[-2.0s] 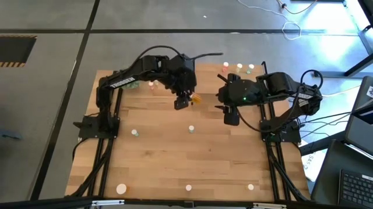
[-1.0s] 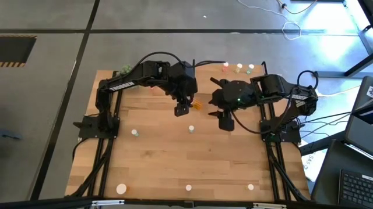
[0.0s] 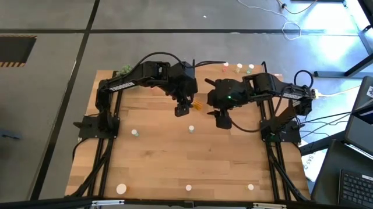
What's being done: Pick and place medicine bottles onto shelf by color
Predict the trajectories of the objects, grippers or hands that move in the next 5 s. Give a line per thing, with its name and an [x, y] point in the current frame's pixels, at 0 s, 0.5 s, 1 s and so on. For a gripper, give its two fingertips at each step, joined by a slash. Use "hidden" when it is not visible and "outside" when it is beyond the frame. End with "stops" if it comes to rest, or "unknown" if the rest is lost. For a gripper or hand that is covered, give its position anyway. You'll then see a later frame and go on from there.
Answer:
robot's right gripper: [208, 114]/[207, 104] [206, 113]/[206, 103] [203, 110]/[204, 98] [200, 110]/[201, 99] [199, 112]/[200, 101] [198, 113]/[198, 102] stops

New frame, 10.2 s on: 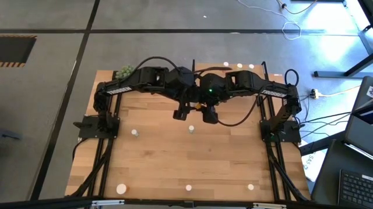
large amber bottle with white cap: [197, 105] [198, 106] [199, 105] [200, 102] [204, 91] [207, 80] [206, 72] [205, 64] [207, 65] [209, 66] [212, 67]
robot's left gripper: [199, 95]/[197, 108] [200, 96]/[197, 109] [200, 95]/[198, 108] [195, 91]/[193, 105] [179, 83]/[178, 97] [172, 82]/[172, 96] [170, 83]/[169, 97] [164, 88]/[163, 101] [164, 88]/[163, 101] [165, 85]/[165, 98] [164, 82]/[165, 95]
robot's right gripper: [197, 112]/[197, 103] [198, 112]/[197, 103] [198, 112]/[198, 103] [198, 112]/[198, 103] [200, 103]/[201, 93] [203, 86]/[205, 76] [203, 71]/[207, 63] [197, 68]/[202, 61] [201, 67]/[207, 62] [206, 66]/[213, 62] [206, 67]/[212, 64]

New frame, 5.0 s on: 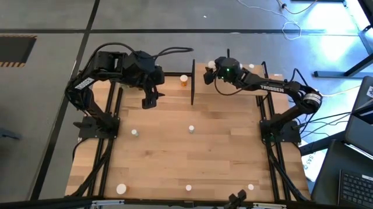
robot's right gripper: [206, 67]/[212, 64] [205, 68]/[211, 65] [204, 69]/[210, 65] [205, 68]/[211, 66] [205, 68]/[211, 65] [205, 69]/[210, 66] [204, 68]/[210, 65] [202, 59]/[208, 55] [208, 66]/[210, 63] [207, 82]/[207, 81] [208, 79]/[208, 79]

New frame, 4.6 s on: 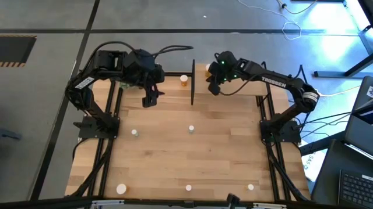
robot's left gripper: [164, 81]/[165, 94] [164, 81]/[165, 93] [164, 81]/[165, 93] [164, 81]/[165, 93] [163, 81]/[164, 94] [163, 81]/[163, 94] [162, 81]/[164, 94] [161, 82]/[163, 94] [157, 85]/[159, 98] [152, 96]/[153, 108] [152, 109]/[151, 122]
robot's right gripper: [207, 80]/[207, 80] [208, 79]/[208, 79] [208, 78]/[208, 78] [208, 74]/[208, 74] [209, 76]/[209, 76] [208, 73]/[208, 73] [208, 74]/[208, 74] [210, 72]/[210, 72] [217, 82]/[217, 82] [235, 105]/[235, 105] [247, 141]/[247, 141]

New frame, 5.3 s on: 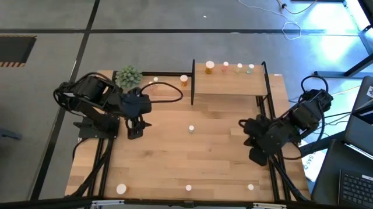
robot's right gripper: [245, 144]/[245, 144] [237, 146]/[237, 143] [219, 139]/[218, 129] [203, 134]/[200, 125] [194, 134]/[191, 126] [193, 133]/[190, 126] [193, 130]/[190, 124] stops

